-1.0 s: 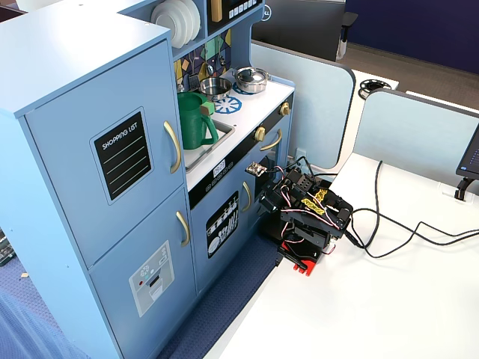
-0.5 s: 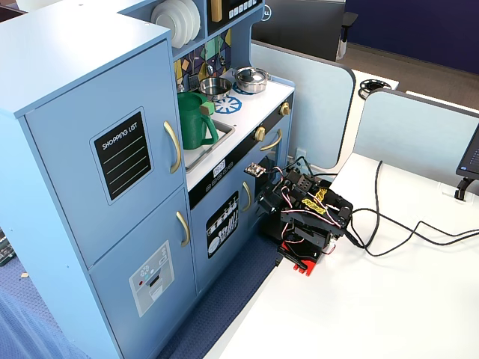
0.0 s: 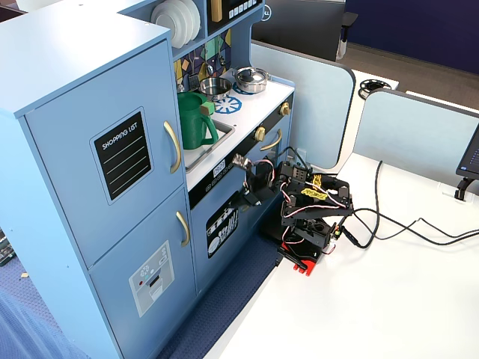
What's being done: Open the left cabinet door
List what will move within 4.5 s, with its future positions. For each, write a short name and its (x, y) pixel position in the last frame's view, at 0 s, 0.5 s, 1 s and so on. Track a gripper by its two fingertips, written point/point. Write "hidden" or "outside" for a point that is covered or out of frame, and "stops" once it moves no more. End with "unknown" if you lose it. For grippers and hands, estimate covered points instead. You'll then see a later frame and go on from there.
blue cabinet door with shopping list: (114, 148) (114, 148) (114, 148) (117, 150) (129, 156) (126, 154) (126, 154) (141, 170) (143, 176) (143, 176)
black robot gripper: (228, 205)/(231, 209) (207, 185)/(209, 193) (186, 165)/(187, 178) (172, 155)/(173, 173) (184, 172)/(190, 194) (202, 153)/(203, 171) (187, 150)/(188, 166) (201, 180)/(205, 197) (209, 174)/(212, 188) (253, 215)/(256, 218)

